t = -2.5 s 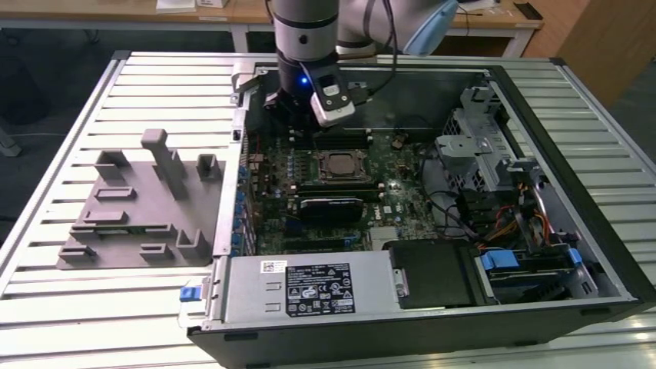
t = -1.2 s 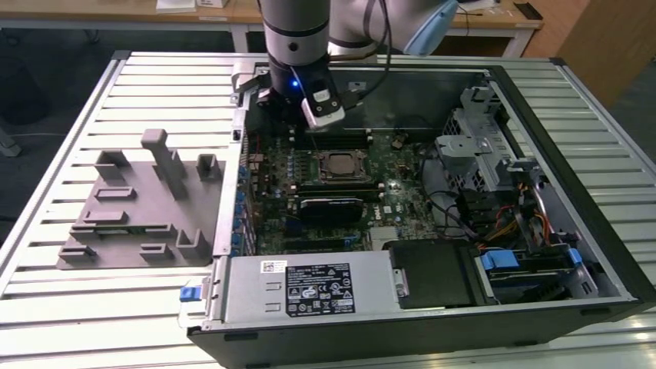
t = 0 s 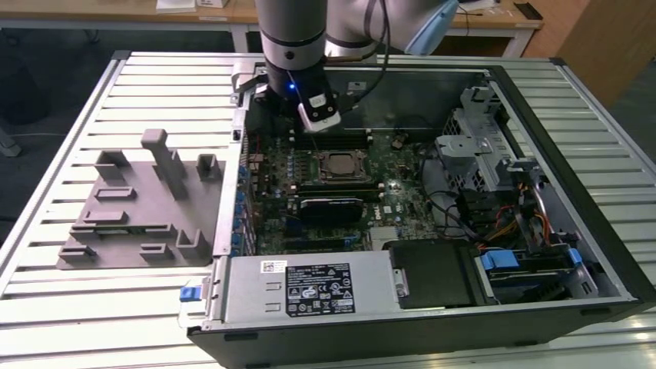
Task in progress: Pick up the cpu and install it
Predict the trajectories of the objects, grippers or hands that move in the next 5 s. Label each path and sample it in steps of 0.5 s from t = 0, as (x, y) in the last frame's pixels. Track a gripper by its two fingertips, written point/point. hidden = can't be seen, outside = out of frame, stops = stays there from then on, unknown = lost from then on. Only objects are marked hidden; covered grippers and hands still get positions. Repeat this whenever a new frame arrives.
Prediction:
metal CPU socket lever: (314, 137) (314, 137) (315, 136) (319, 135) (323, 136) (327, 138) (331, 140) stops
gripper: (299, 131)/(298, 131) (300, 131)/(300, 131) (305, 132)/(305, 132) (313, 132)/(312, 132) (320, 132)/(320, 132) (329, 132)/(328, 132) (337, 132)/(337, 132) (338, 132)/(338, 132) stops

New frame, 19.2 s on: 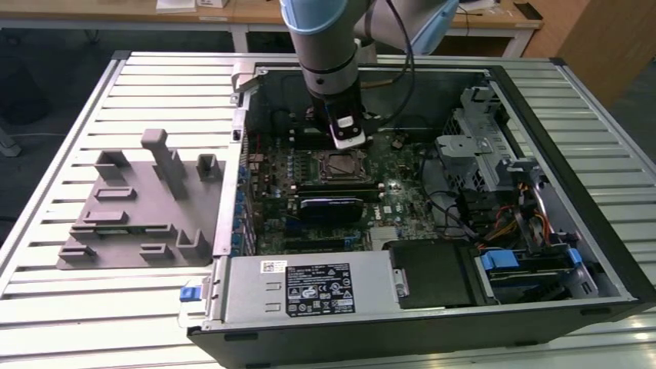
gripper: (345, 150)/(345, 150) (346, 151)/(345, 151) (345, 151)/(345, 151) (345, 150)/(345, 150) (346, 147)/(346, 147) (347, 142)/(346, 142) (347, 137)/(347, 137) (348, 136)/(347, 136) (348, 137)/(347, 137) (348, 141)/(348, 141) (347, 145)/(347, 145)

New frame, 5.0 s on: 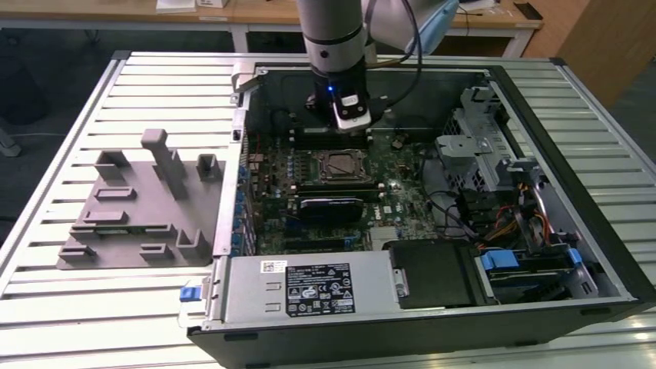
gripper: (347, 145)/(347, 145) (347, 146)/(347, 146) (346, 146)/(345, 146) (343, 148)/(343, 148) (340, 149)/(340, 149) (339, 151)/(339, 150) (340, 151)/(339, 151) (340, 152)/(339, 152) (340, 154)/(340, 154) stops

